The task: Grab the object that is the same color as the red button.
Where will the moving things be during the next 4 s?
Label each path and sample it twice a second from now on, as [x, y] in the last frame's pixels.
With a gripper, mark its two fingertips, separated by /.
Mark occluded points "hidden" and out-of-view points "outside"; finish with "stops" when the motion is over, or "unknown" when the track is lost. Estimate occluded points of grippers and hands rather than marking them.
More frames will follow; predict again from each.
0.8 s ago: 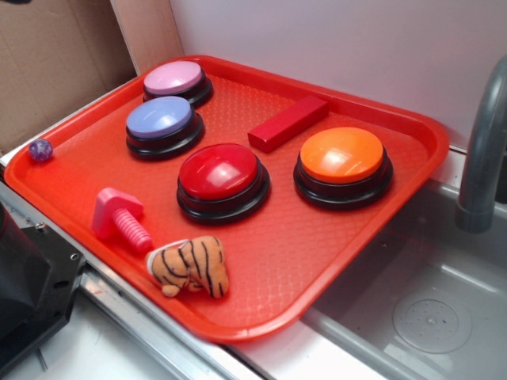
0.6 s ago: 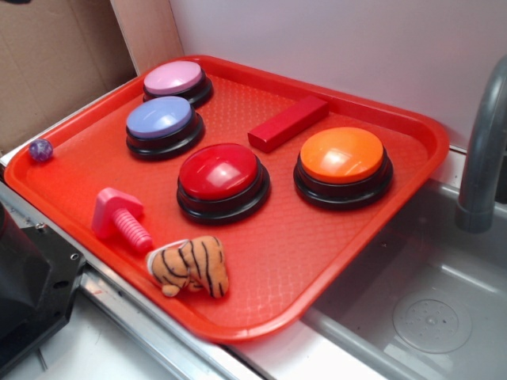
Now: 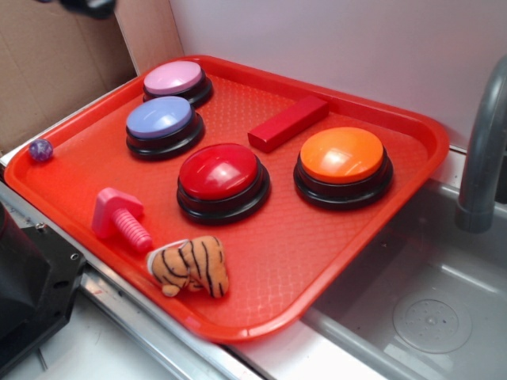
red rectangular block: [288, 123] [288, 123] [288, 123] [288, 123] [286, 123] [281, 121] [276, 120] [217, 76] [158, 33]
robot's right gripper: [64, 6]/[108, 17] [160, 45]/[211, 54] [222, 82]/[273, 94] [244, 99]/[292, 109] [256, 111]/[301, 121] [263, 119]/[306, 129] [263, 121]/[302, 129] [232, 90]/[263, 97] [149, 38]/[178, 44]

